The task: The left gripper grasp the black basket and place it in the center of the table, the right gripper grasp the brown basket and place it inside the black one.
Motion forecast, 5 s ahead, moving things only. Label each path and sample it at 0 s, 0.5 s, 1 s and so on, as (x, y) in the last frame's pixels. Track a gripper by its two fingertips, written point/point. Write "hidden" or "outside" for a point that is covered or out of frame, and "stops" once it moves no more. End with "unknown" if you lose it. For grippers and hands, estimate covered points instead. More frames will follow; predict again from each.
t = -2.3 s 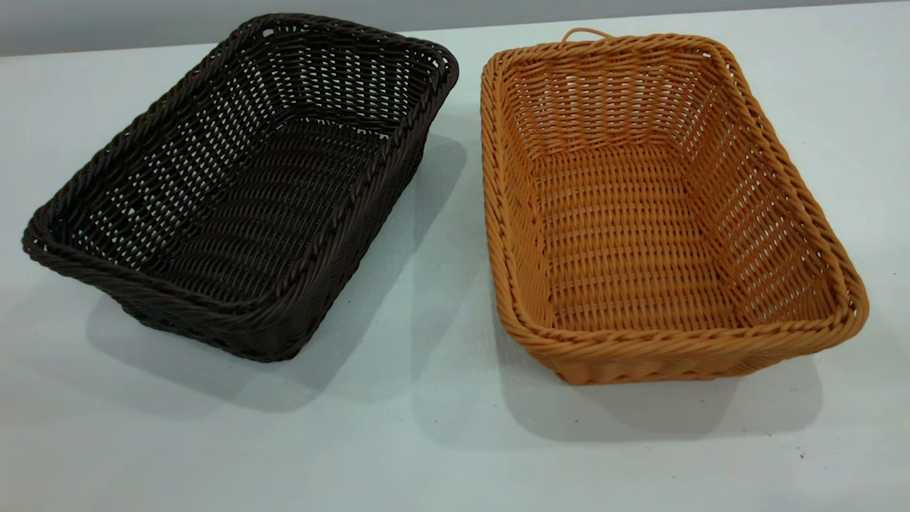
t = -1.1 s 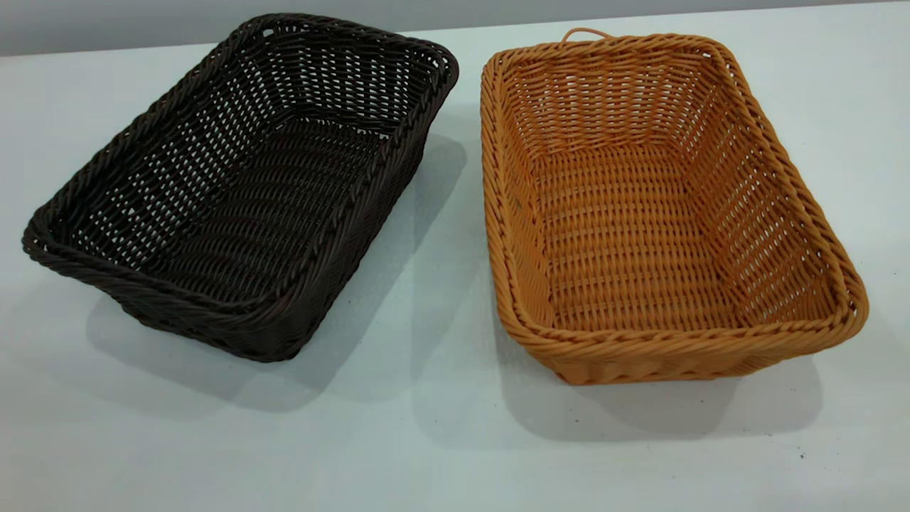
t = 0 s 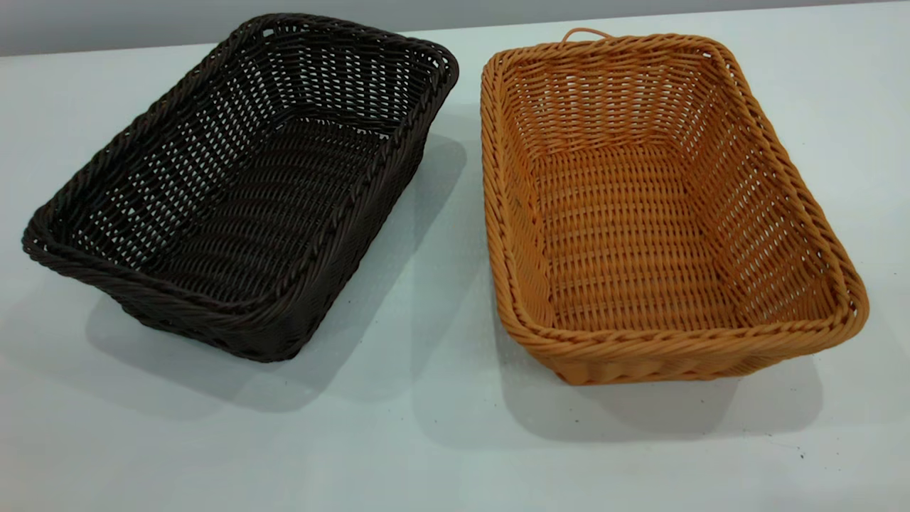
brown wicker basket: (658, 209) (658, 209) (658, 209) (658, 209) (658, 209) (658, 209) (658, 209) (658, 209) (640, 202) (659, 181) (711, 95)
right gripper: outside outside outside (764, 129)/(779, 245) (668, 231)/(689, 335) (631, 273)/(657, 366) (610, 298)/(641, 383) (632, 319)/(662, 397) (658, 321)/(660, 370) (692, 284)/(689, 329) (761, 190)/(770, 227)

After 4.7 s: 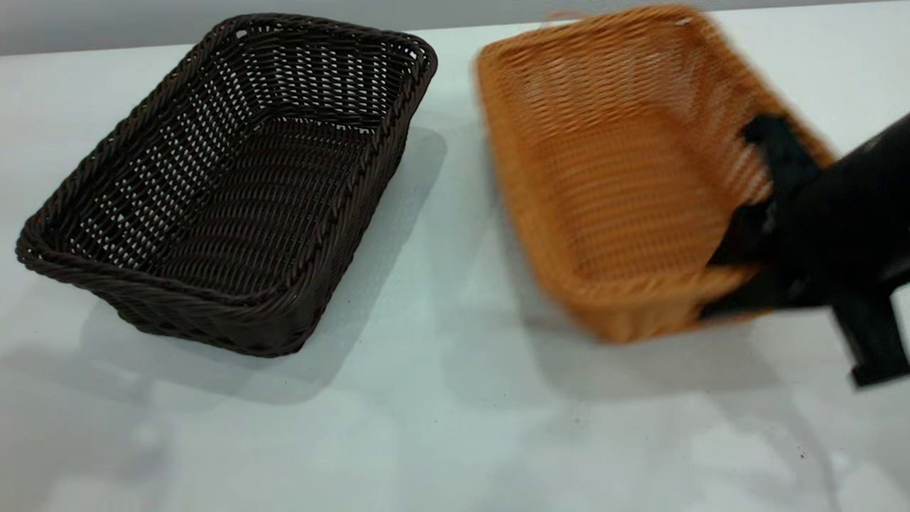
black wicker basket: (232, 185) (232, 185) (232, 185) (232, 185) (232, 185) (251, 184) (271, 184) (351, 210) (369, 257) stops
brown wicker basket: (665, 174) (737, 50) (796, 6) (830, 3) (835, 3) (839, 2) (844, 2) (845, 1) (851, 0) stops
left gripper: outside outside (227, 71)/(256, 105) (312, 112)/(327, 160) (334, 139)/(364, 179) (349, 171)/(374, 202) (363, 203)/(384, 225) (341, 286)/(349, 311) (310, 336)/(315, 365) (308, 337)/(314, 367) (330, 316)/(354, 392)
right gripper: (704, 270)/(700, 314) (793, 144)/(809, 178) outside outside outside outside outside outside outside outside outside

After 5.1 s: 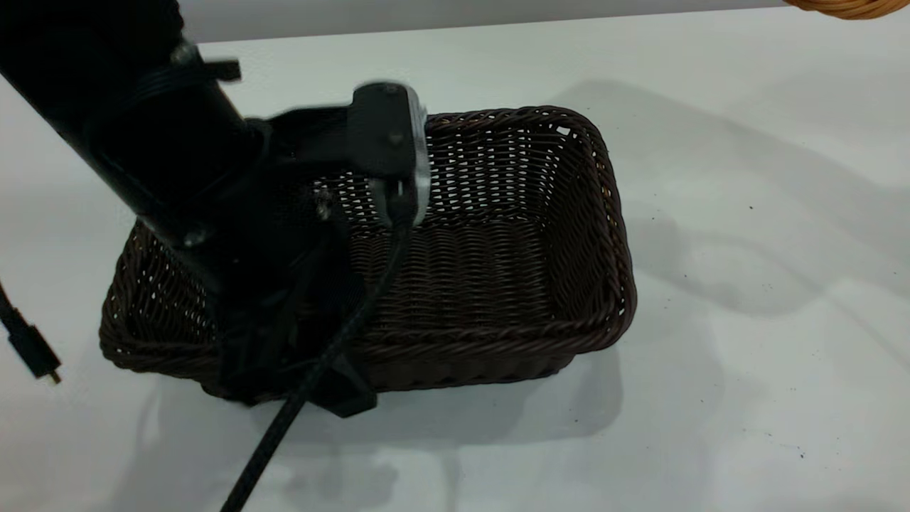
brown wicker basket: (853, 0) (853, 0) hidden (527, 45) (357, 94) (330, 96) (322, 128) (326, 176) (327, 192) (320, 170) (330, 163)
left gripper: (338, 310)/(370, 405) (374, 140)/(402, 241) outside outside outside outside outside outside outside outside outside
right gripper: outside outside outside outside (622, 105)/(670, 99) (582, 105)/(625, 97) (561, 139)/(602, 130) (559, 195)/(599, 181) (563, 223)/(603, 207) (549, 191)/(589, 177) (550, 176)/(589, 162)

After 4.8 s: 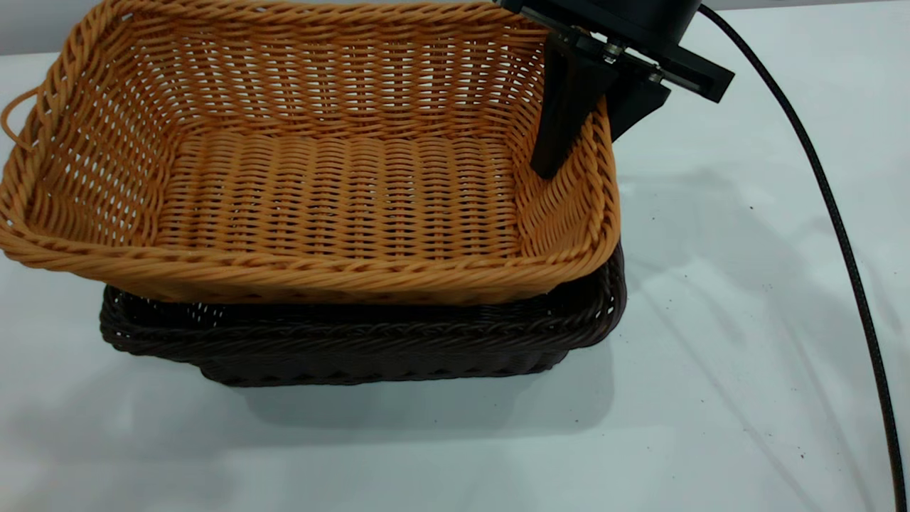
brown wicker basket: (316, 156) (345, 170) (348, 174) (356, 188) stops
right gripper: (542, 172)/(582, 159) (558, 179)/(596, 165) (561, 180)/(599, 165) (542, 174)/(617, 165) (561, 108)/(648, 111) (587, 54)/(665, 63) outside outside outside outside outside

